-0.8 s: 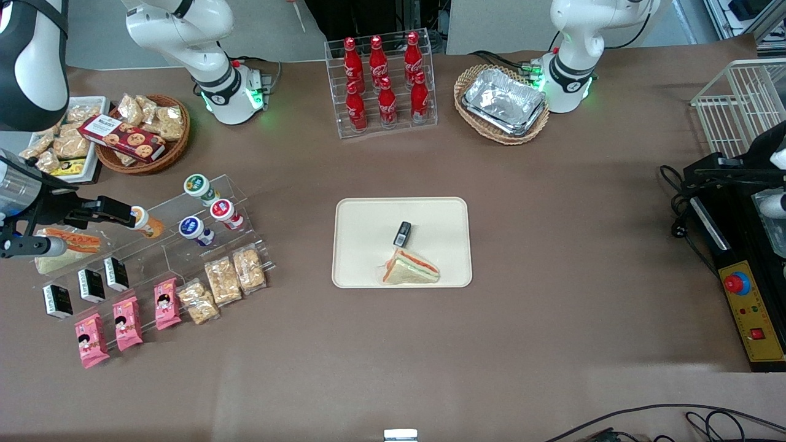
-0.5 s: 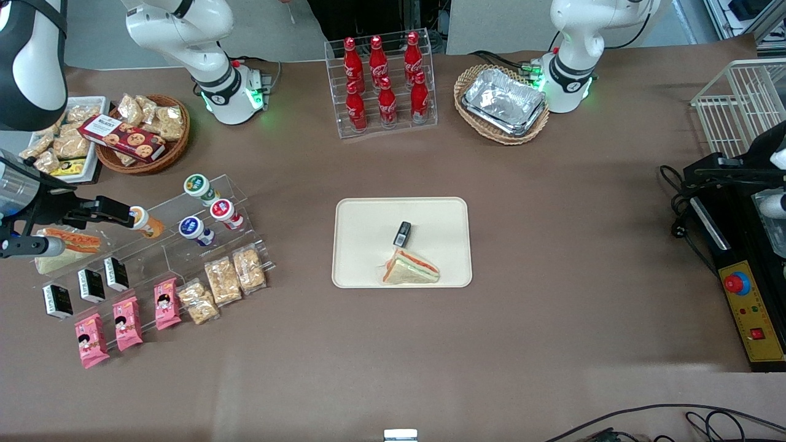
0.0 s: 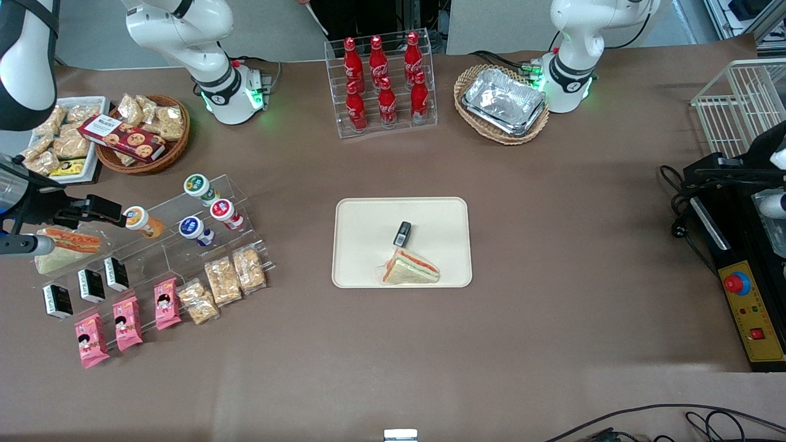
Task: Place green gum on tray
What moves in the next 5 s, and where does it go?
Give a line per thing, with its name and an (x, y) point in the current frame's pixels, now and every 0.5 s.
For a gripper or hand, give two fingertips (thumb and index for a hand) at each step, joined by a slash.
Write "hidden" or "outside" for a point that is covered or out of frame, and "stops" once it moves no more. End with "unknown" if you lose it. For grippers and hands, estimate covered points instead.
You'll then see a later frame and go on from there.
green gum bottle: (201, 189) (201, 189) (201, 189) (201, 189) (201, 189) (201, 189) (200, 190) (188, 189) (169, 177) (235, 169) hidden
gripper: (81, 224)/(125, 222) (78, 195)/(121, 192) (109, 168)/(149, 163) (165, 174)/(201, 169) (180, 183)/(215, 178) (182, 187)/(217, 183) (186, 191)/(210, 187) (174, 188)/(196, 185) (139, 174)/(164, 169) (191, 164)/(217, 160) (295, 168)/(320, 167)

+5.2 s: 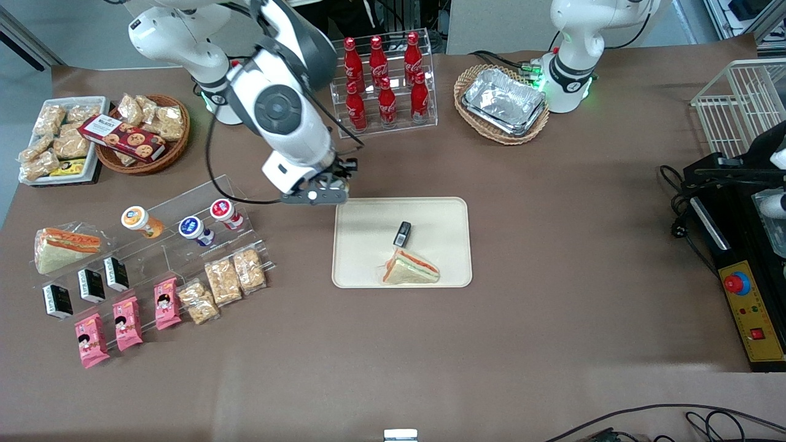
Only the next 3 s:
human hand on the left: outside outside outside (292, 14)/(287, 20) outside (300, 32)/(295, 39) (333, 27)/(329, 34)
gripper: (323, 179)/(346, 178) (342, 198)/(363, 198) (353, 212)/(372, 212) (352, 214)/(374, 214) (330, 218)/(364, 219) (256, 202)/(292, 207) (174, 197)/(213, 204)

